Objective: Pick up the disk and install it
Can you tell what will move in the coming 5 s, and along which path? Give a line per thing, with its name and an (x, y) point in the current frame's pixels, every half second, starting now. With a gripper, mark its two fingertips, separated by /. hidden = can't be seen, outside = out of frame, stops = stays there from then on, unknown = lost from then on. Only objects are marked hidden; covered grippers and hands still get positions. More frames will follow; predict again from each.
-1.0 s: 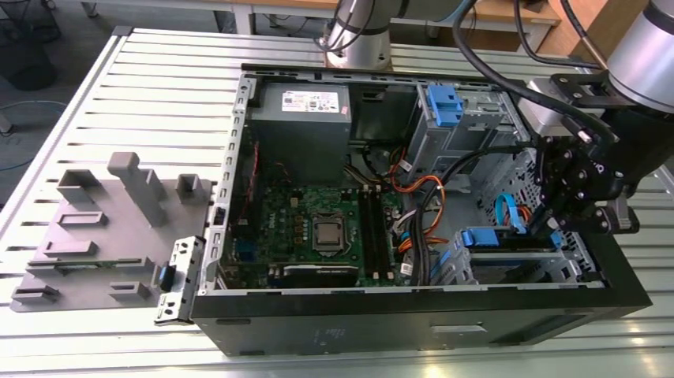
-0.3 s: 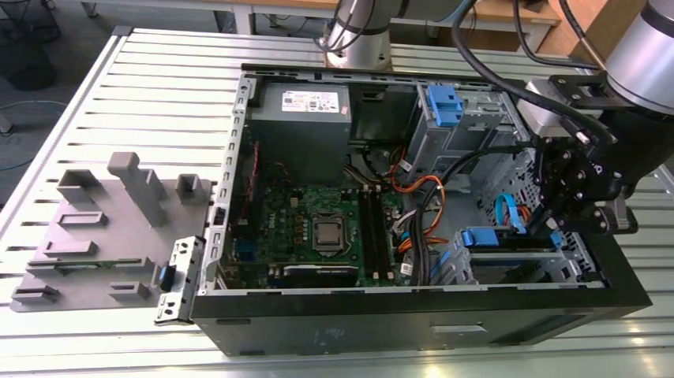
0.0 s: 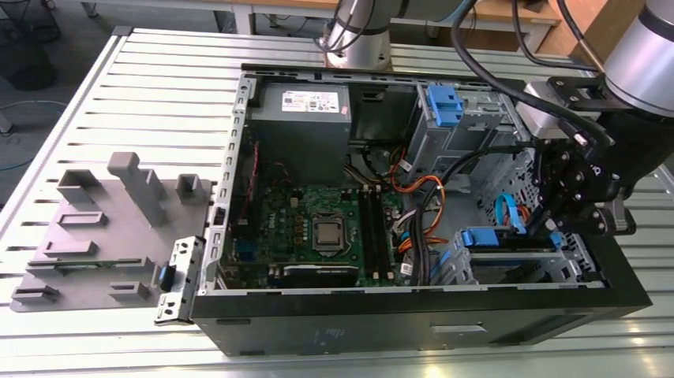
gripper: (538, 226)/(541, 230) (538, 226)/(540, 231) (537, 227)/(539, 232) (537, 227)/(539, 232) (536, 228)/(539, 232) (535, 225)/(540, 235) (534, 222)/(542, 237) (540, 217)/(548, 231) (545, 212)/(553, 226) (546, 211)/(554, 226) (543, 206)/(551, 221)

